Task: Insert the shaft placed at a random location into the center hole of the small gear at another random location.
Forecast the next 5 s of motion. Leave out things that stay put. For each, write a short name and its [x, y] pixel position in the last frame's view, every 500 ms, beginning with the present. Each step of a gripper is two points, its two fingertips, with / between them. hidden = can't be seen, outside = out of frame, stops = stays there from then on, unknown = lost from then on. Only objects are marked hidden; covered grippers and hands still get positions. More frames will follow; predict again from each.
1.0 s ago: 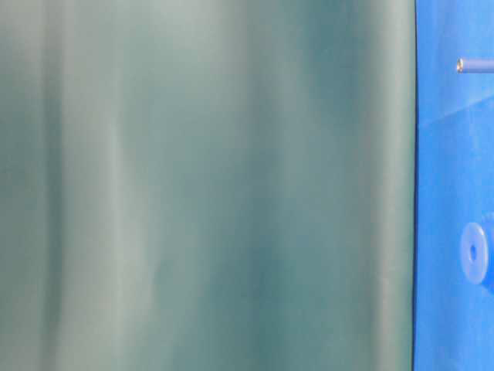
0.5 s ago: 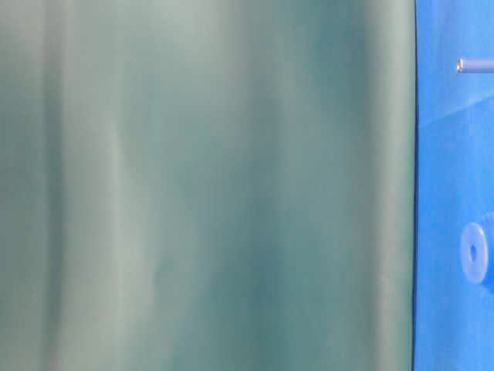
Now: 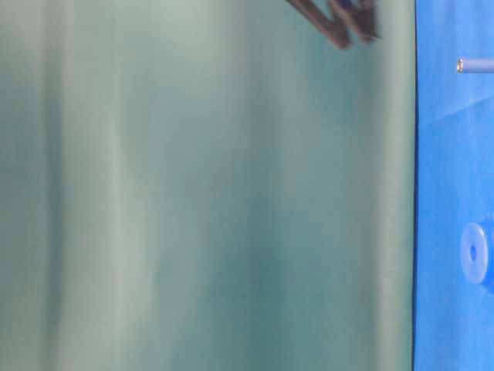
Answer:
light blue shaft: [488, 66] [488, 66] [488, 66] [463, 64] [420, 85] [416, 152] [411, 219] [420, 261] [443, 260] [409, 254] [422, 253]
black robot gripper: [372, 40]/[345, 47] [469, 70]/[435, 70] [474, 72]/[459, 74] [448, 71]/[438, 73] [402, 93]/[394, 95] [397, 160]/[390, 162] [392, 227]/[386, 228] [401, 271]/[395, 272] [424, 271]/[418, 273] [389, 263]/[384, 264] [402, 263]/[396, 264]

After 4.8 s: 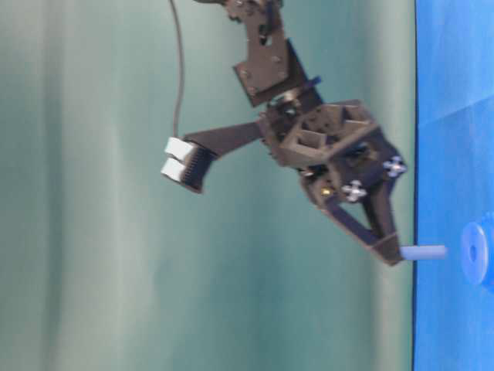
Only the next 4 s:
light blue shaft: [417, 253] [433, 253] [425, 254] [435, 253] [454, 252] [432, 247] [426, 246] [440, 249] [429, 248]
black robot gripper: [397, 263]/[391, 264] [413, 264]/[407, 265] [405, 265]/[399, 266] [415, 264]/[410, 265] [433, 263]/[427, 265] [412, 257]/[406, 258] [406, 256]/[400, 257] [419, 262]/[414, 263] [407, 260]/[402, 262]

